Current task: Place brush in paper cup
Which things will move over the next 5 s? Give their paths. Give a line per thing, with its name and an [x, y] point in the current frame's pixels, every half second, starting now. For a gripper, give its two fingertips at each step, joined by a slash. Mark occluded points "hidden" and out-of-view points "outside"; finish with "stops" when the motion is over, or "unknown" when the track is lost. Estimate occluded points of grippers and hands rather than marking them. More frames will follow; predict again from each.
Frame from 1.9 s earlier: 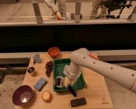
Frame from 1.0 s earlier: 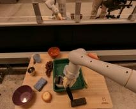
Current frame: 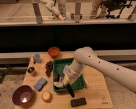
black-handled brush: [64, 84] [63, 82] [62, 82] [63, 85] [63, 86] [62, 84] [63, 84] [61, 83] [60, 82] [61, 81] [61, 81]
robot's right gripper: [69, 83]/[68, 83] [67, 82]/[66, 82] [66, 81]/[65, 82] [67, 82]/[66, 83] [68, 85]/[67, 85] [66, 83]/[65, 83] [67, 81]/[66, 82] [66, 82]/[65, 83] [64, 80]/[63, 81] [65, 79]/[64, 79] [65, 79]/[64, 79]

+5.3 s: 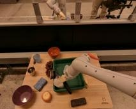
black-handled brush: [61, 81] [61, 82] [61, 83] [62, 84] [61, 84] [55, 90] [51, 94] stops
robot's right gripper: [64, 79]/[64, 80] [65, 80]/[64, 81] [66, 81]/[64, 82] [69, 79]/[61, 84] [71, 79]/[59, 86] [71, 78]/[59, 85] [74, 78]/[60, 82] [75, 78]/[61, 80] stops

